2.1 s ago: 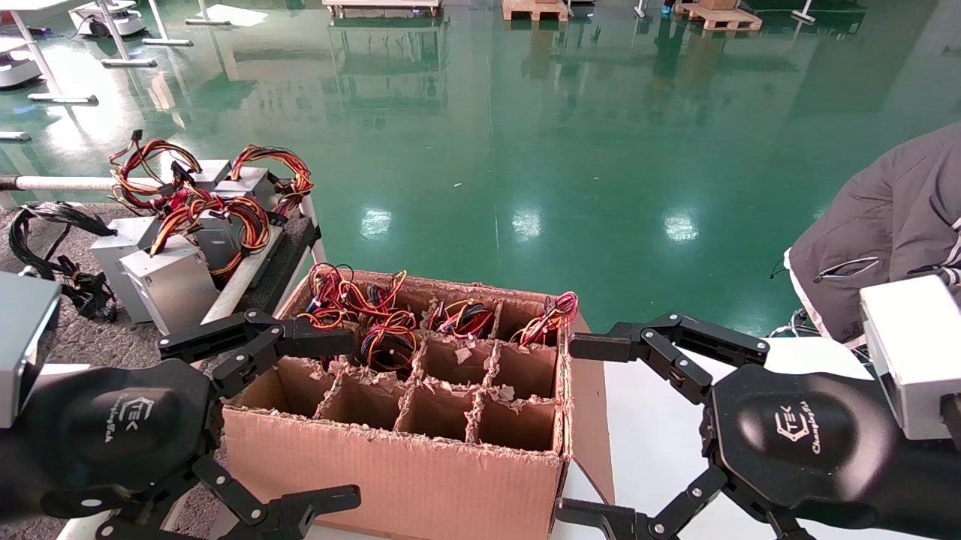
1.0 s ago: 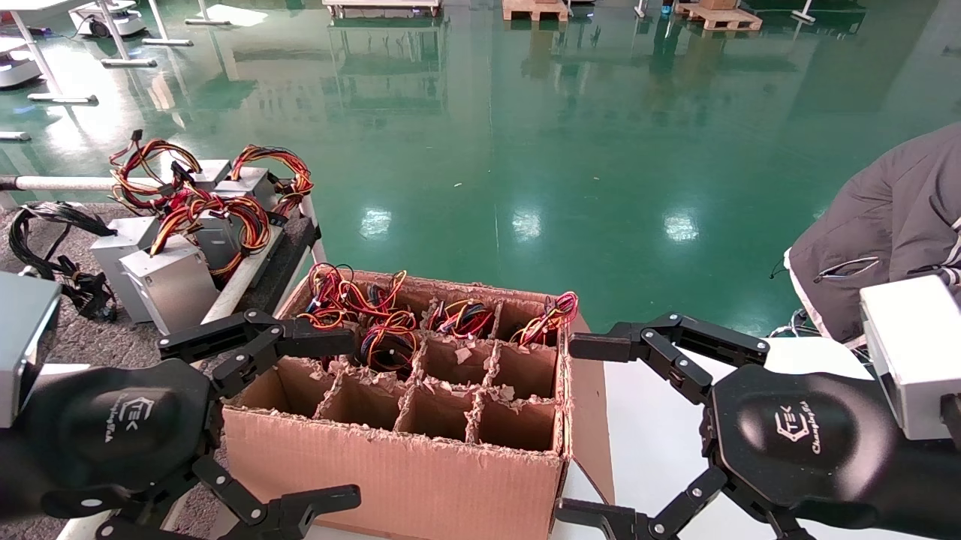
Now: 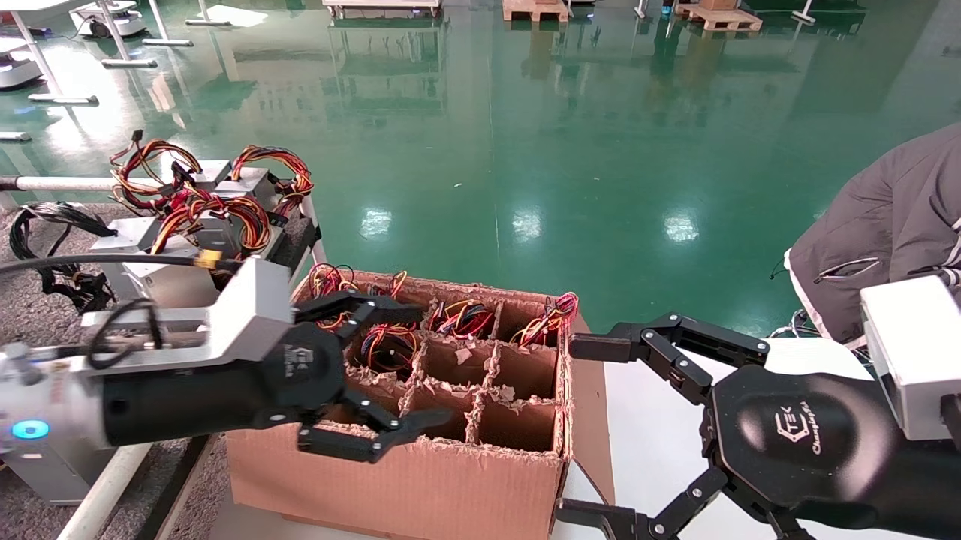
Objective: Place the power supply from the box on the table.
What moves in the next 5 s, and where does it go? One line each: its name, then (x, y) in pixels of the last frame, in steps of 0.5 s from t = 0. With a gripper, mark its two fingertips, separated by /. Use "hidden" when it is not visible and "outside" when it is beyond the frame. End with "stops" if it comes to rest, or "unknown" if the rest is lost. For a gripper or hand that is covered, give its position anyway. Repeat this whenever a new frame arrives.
robot's left gripper: (463, 428)/(445, 339) (496, 424)/(479, 340) (506, 433)/(492, 349) (512, 421)/(498, 342) (519, 397)/(505, 323) (527, 386)/(513, 317) (536, 365)/(521, 299) (544, 349)/(529, 284) (557, 350)/(542, 286) (564, 347)/(550, 284) (561, 339)/(547, 278)

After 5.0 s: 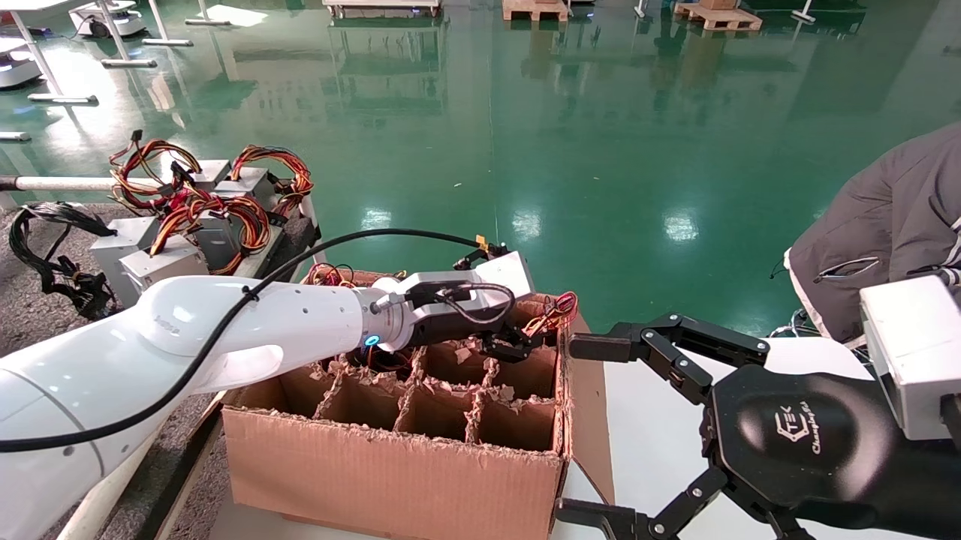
silver power supply with cables: (529, 354) (529, 354) (529, 354) (529, 354) (529, 354) (529, 354) (532, 348) (528, 312) (525, 275) (495, 220) (427, 162)
robot's left gripper: (561, 339)/(547, 278) (565, 339)/(550, 279) (570, 342)/(555, 283) (573, 341)/(558, 286) (576, 332)/(564, 291) (577, 319)/(572, 301) (584, 298)/(582, 291) (590, 258)/(588, 252) (571, 160)/(568, 153) (539, 13)/(535, 4) outside
robot's right gripper: outside/(694, 390) outside/(694, 390) outside/(694, 390) outside/(694, 390) (689, 531)/(686, 397) (670, 492)/(669, 420) (663, 464)/(663, 442) stops

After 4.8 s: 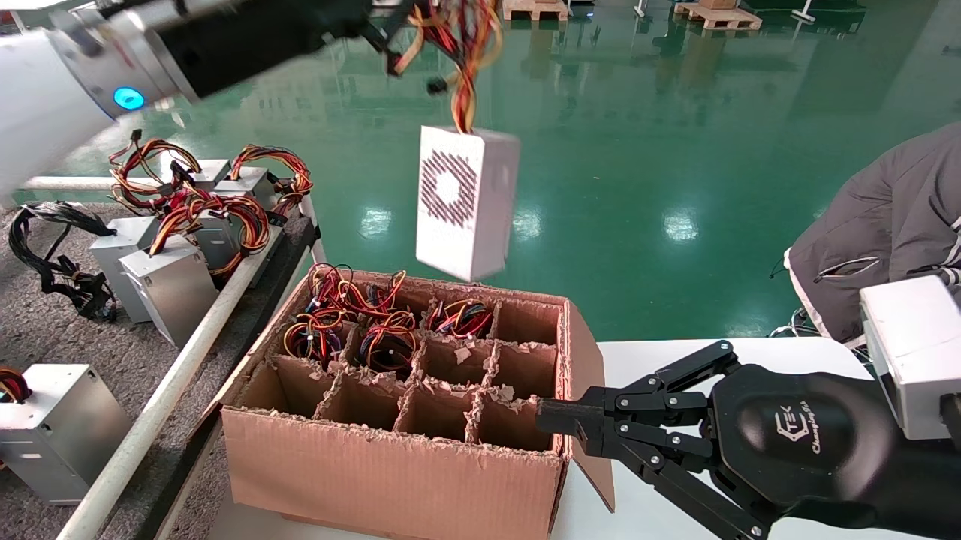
silver power supply with cables: (466, 180) (369, 134) (290, 113) (220, 133) (166, 162) (123, 186) (89, 219) (89, 285) (71, 318) (20, 328) (34, 336)
silver power supply with cables: (54, 430) (54, 430) (54, 430) (54, 430) (54, 430) (54, 430) (54, 430) (54, 430) (46, 433) (29, 444) (17, 439)

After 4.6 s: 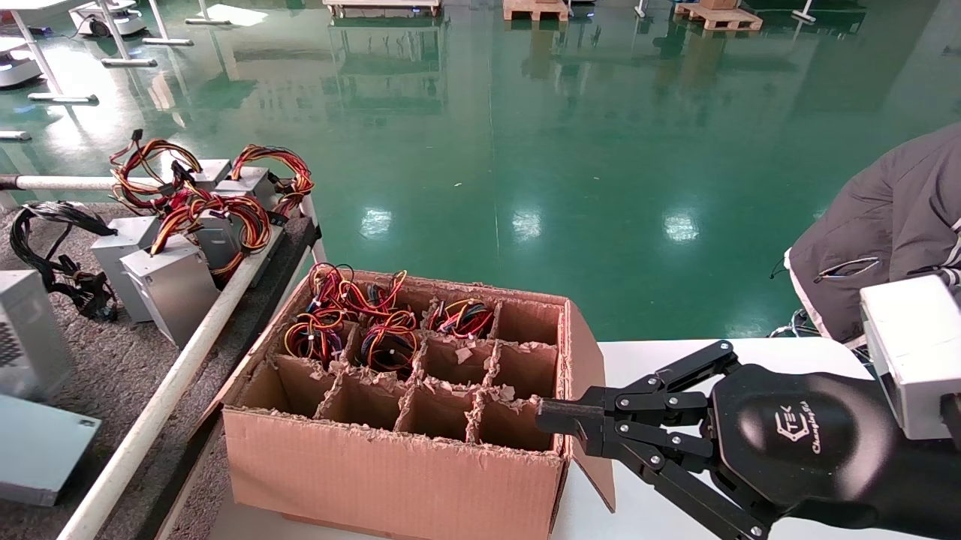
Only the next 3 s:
silver power supply with cables: (9, 330) (41, 337) (72, 345) (70, 349) stops
silver power supply with cables: (26, 447) (15, 437) (5, 428) stops
robot's left gripper: outside outside (44, 213)/(39, 207) (78, 231)/(74, 225) (76, 232)/(72, 227) (65, 229)/(60, 222) (66, 234)/(50, 215)

